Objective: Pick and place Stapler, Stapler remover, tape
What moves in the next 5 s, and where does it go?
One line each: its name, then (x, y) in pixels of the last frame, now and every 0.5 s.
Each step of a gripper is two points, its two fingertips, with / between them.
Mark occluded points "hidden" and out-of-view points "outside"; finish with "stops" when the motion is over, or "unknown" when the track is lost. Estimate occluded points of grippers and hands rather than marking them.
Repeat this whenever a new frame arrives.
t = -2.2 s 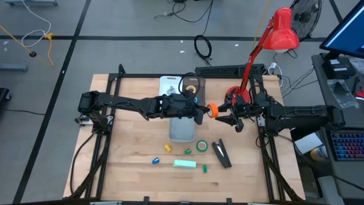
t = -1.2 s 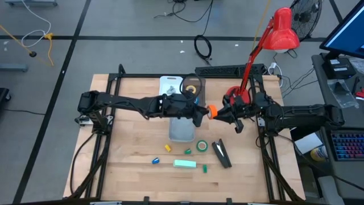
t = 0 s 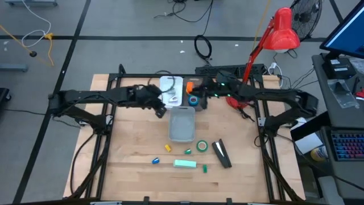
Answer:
orange tape roll: (190, 88) (189, 85) (193, 88) (195, 87) (197, 87) (197, 89) stops
robot's left gripper: (162, 101)/(166, 105) (158, 100)/(161, 104) (159, 97)/(162, 101) (158, 96)/(161, 100) (158, 96)/(161, 100) (158, 97)/(162, 100) (159, 97)/(162, 101) (162, 104)/(165, 108) (166, 111)/(168, 115) (165, 117)/(167, 122) (153, 118)/(155, 123)
robot's right gripper: (190, 92)/(190, 91) (189, 90)/(190, 89) (192, 92)/(192, 91) (194, 91)/(195, 90) (195, 91)/(196, 90) (195, 91)/(196, 90) (193, 89)/(195, 87) (199, 98)/(199, 95) (207, 129)/(206, 125) (208, 141)/(207, 137) (206, 141)/(206, 137)

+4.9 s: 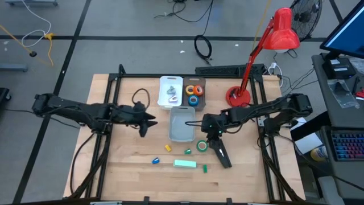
green tape roll: (202, 146) (202, 146) (202, 144) (202, 143) (201, 130) (199, 110) (197, 90) (194, 90) (193, 95) (195, 99) (195, 100)
robot's left gripper: (156, 118)/(158, 122) (147, 117)/(148, 122) (142, 116)/(142, 121) stops
robot's right gripper: (207, 142)/(207, 138) (204, 143)/(205, 140) (204, 143)/(206, 139) (205, 141)/(205, 140) (201, 135)/(202, 134) (198, 106)/(199, 105) (198, 84)/(199, 83) (196, 87)/(196, 86) (196, 94)/(196, 93) (197, 97)/(197, 96) (197, 99)/(198, 97)

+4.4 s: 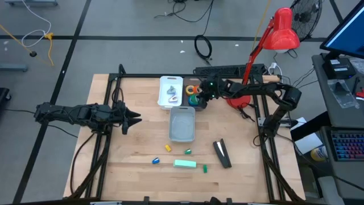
robot's right gripper: (196, 97)/(197, 96) (197, 99)/(198, 97) (197, 99)/(199, 96) (196, 93)/(198, 90) (210, 116)/(211, 113) (224, 139)/(227, 137) (228, 146)/(231, 144) (227, 152)/(230, 151) (226, 152)/(229, 151) (225, 152)/(229, 151) (223, 152)/(226, 152)

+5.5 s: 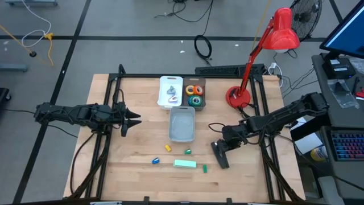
black stapler: (220, 154) (221, 154) (222, 156) (221, 154) (214, 145) (199, 126) (185, 119) (185, 119) (186, 121) (186, 124) (186, 126)
robot's right gripper: (223, 152)/(226, 151) (223, 152)/(226, 151) (223, 153)/(226, 152) (223, 151)/(224, 151) (214, 145)/(215, 145) (200, 122)/(200, 122) (186, 116)/(186, 115) (186, 117)/(187, 117) (189, 120)/(189, 120) (188, 122)/(189, 122) (188, 124)/(189, 125)

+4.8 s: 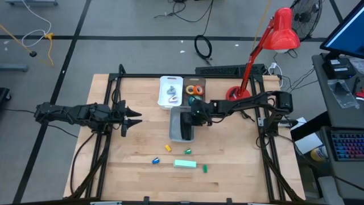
robot's left gripper: (142, 115)/(143, 121) (142, 115)/(143, 121) (142, 115)/(143, 121) (142, 115)/(143, 121) (142, 116)/(143, 120) (149, 115)/(148, 119) (170, 128)/(171, 132) (185, 146)/(186, 152) (185, 162)/(186, 168) (186, 161)/(187, 167) (191, 161)/(192, 167)
robot's right gripper: (188, 124)/(189, 125) (188, 124)/(190, 124) (187, 122)/(188, 123) (188, 128)/(188, 128) (196, 137)/(196, 137) (212, 132)/(212, 132) (224, 133)/(224, 133) (228, 136)/(228, 136) stops

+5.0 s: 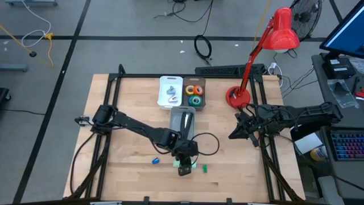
mint green stapler: (185, 164) (185, 164) (185, 164) (185, 164) (185, 164) (184, 164) (184, 167) (188, 161) (190, 138) (183, 120) (180, 123)
robot's left gripper: (191, 161)/(192, 167) (190, 157)/(192, 169) (190, 157)/(192, 170) (186, 156)/(188, 169) (182, 158)/(185, 171) (183, 158)/(186, 171) (183, 165)/(184, 170) (183, 171)/(185, 175) (189, 132)/(193, 134) (183, 120)/(187, 120) (178, 122)/(182, 121)

